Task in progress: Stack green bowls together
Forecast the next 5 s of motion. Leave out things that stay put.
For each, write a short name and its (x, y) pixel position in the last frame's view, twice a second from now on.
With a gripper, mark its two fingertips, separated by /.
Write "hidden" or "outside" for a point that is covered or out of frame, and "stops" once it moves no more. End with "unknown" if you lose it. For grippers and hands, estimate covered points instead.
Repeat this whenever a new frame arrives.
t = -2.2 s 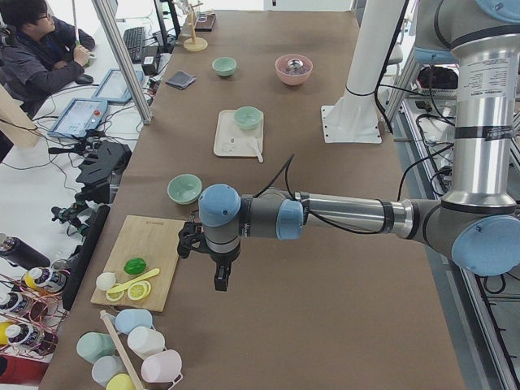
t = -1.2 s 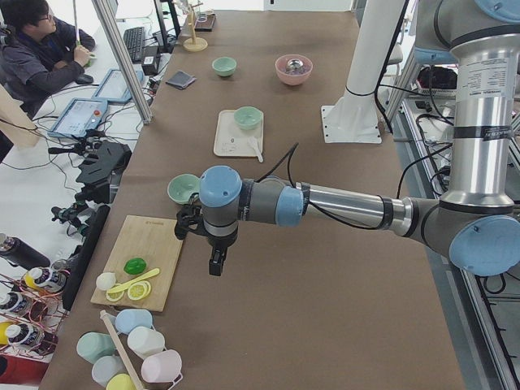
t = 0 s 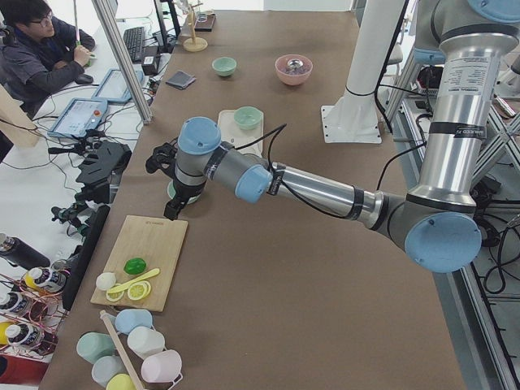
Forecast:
robot's left gripper: (174, 217)/(193, 195) (184, 202)/(197, 181) (186, 200)/(194, 180) (184, 205)/(191, 188) (181, 204)/(186, 192) (181, 202)/(183, 196) (180, 205)/(182, 200) stops
robot's right gripper: outside (255, 1)/outside (249, 12)/(249, 5) (241, 22)/(242, 15) stops

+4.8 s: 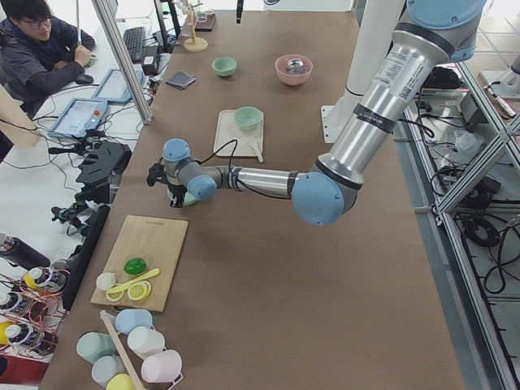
green bowl: (184, 189) (186, 175) (188, 161) (190, 147) (217, 129) (244, 111) (251, 106) (252, 106) (250, 108) stops
robot's left gripper: (180, 207)/(181, 203) (180, 205)/(181, 203) (180, 197)/(180, 196) (186, 165)/(186, 164) (221, 134)/(221, 133) (244, 121)/(244, 121) (255, 115)/(255, 115) (253, 114)/(253, 113) (250, 117)/(250, 116) stops

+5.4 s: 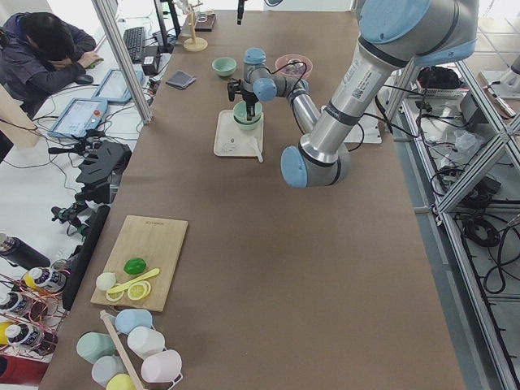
robot's left gripper: (249, 121)/(249, 120) (247, 122)/(247, 122) (247, 123)/(247, 123) (247, 124)/(247, 123) (247, 125)/(246, 123) (246, 126)/(245, 117) (240, 122)/(240, 107) (206, 145)/(214, 129) (198, 209)/(206, 188) (205, 229)/(213, 206) (205, 229)/(214, 207)
robot's right gripper: (239, 25)/(240, 16) (239, 25)/(240, 17) (239, 25)/(240, 17) (239, 25)/(240, 17) (239, 25)/(240, 17) (239, 25)/(240, 17) (238, 26)/(238, 18) (239, 34)/(240, 26) (237, 46)/(239, 37) (229, 55)/(231, 48) (228, 59)/(229, 54)

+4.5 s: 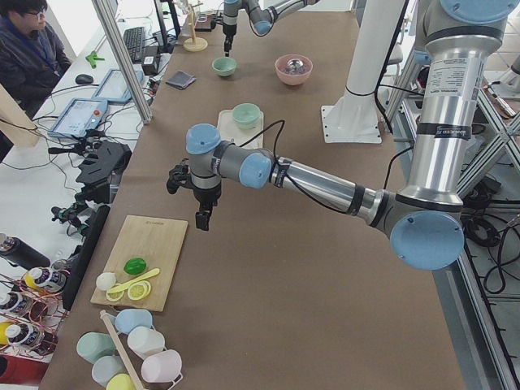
green bowl: (224, 67) (224, 67) (224, 67) (224, 67) (224, 67) (224, 67) (222, 67) (226, 73) (238, 86) (242, 94) (243, 101)
robot's left gripper: (205, 229)/(213, 207) (205, 229)/(214, 207) (205, 229)/(214, 207) (206, 230)/(214, 207) (206, 230)/(214, 208) (206, 230)/(214, 207) (206, 230)/(214, 208) (206, 231)/(214, 208) (206, 231)/(215, 208) (210, 236)/(218, 213) (214, 242)/(223, 219)
robot's right gripper: (228, 56)/(230, 49) (228, 59)/(229, 55) (229, 61)/(230, 56) (230, 61)/(231, 57) (230, 61)/(231, 58) (230, 61)/(231, 59) (229, 60)/(230, 60) (224, 62)/(224, 61) (239, 77)/(239, 77) (249, 89)/(249, 89) (247, 95)/(247, 95)

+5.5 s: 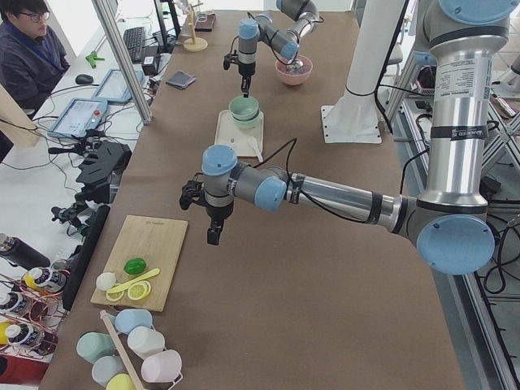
robot's left gripper: (215, 243)/(223, 219) (215, 243)/(223, 219) (215, 242)/(223, 219) (215, 242)/(223, 219) (215, 242)/(223, 219) (215, 242)/(223, 219) (215, 242)/(223, 219) (216, 245)/(224, 222) (219, 251)/(226, 228) (225, 252)/(231, 227) (235, 261)/(240, 236)
robot's right gripper: (246, 98)/(246, 97) (246, 99)/(247, 98) (248, 100)/(248, 99) (250, 101)/(250, 101) (248, 102)/(249, 102) (248, 103)/(248, 102) (248, 104)/(249, 100) (241, 96)/(245, 88) (228, 76)/(233, 68) (227, 43)/(228, 34) (244, 20)/(244, 11)

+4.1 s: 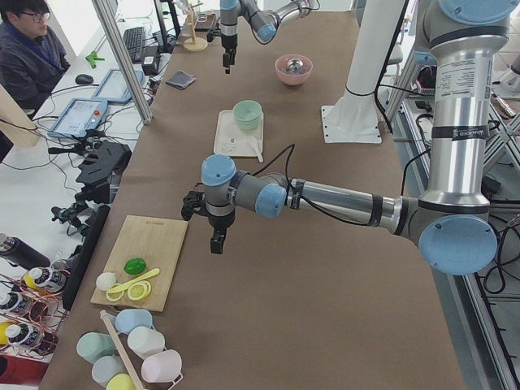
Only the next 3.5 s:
robot's left gripper: (219, 252)/(227, 228) (228, 253)/(233, 228) (236, 267)/(243, 241) (240, 288)/(247, 258) stops
robot's right gripper: (226, 67)/(230, 59) (229, 35)/(230, 27) (249, 16)/(248, 8) (265, 12)/(265, 4) stops

